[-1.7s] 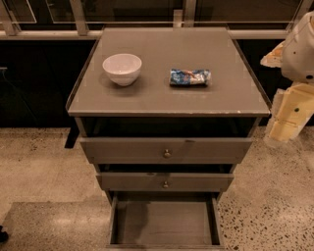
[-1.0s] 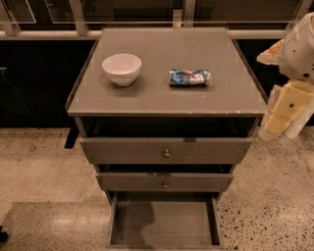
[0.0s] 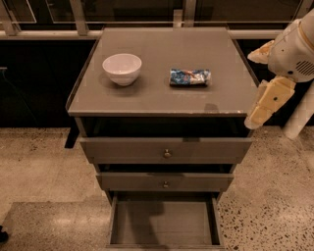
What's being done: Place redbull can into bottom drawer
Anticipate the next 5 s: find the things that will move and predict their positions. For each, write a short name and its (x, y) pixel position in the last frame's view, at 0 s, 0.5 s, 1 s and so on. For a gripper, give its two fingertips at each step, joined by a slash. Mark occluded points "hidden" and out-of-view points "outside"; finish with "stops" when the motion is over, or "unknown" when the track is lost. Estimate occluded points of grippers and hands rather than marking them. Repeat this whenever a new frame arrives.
robot gripper with yellow fingers: (249, 125)/(248, 57) (231, 106)/(232, 49) (220, 96)/(221, 46) (213, 93)/(216, 46) (207, 92)/(211, 49) (200, 91)/(205, 51) (196, 94)/(202, 58) (194, 96)/(199, 65) (193, 93)/(197, 70) (192, 90)/(195, 73) (192, 89)/(196, 74)

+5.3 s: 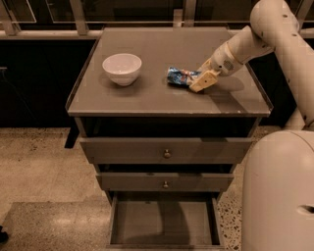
blue and silver Red Bull can: (187, 78) (193, 75) (199, 78) (201, 88) (203, 93) (208, 117) (210, 142) (207, 154) (203, 178) (196, 197) (194, 204)
robot gripper with yellow fingers: (192, 89)/(196, 74) (199, 87)/(204, 72) (206, 92)/(211, 77) (207, 102)/(213, 86) (208, 108)/(215, 91) (212, 134)/(221, 117) (212, 159)/(222, 143) (209, 171)/(219, 155) (203, 195)/(213, 182) (196, 212)/(207, 202) (194, 220)/(205, 211)

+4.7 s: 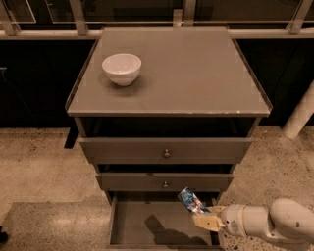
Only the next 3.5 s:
blue and silver Red Bull can: (194, 203) (194, 205) (195, 209) (195, 214) (192, 215) (190, 215) (189, 213) (189, 212)
robot gripper with yellow fingers: (194, 218)/(205, 209) (193, 221)/(205, 211) (194, 224)/(205, 216) (194, 227)/(204, 221) (191, 227)/(201, 222) (189, 226)/(198, 221) (188, 224)/(197, 219) (187, 222)/(196, 218)

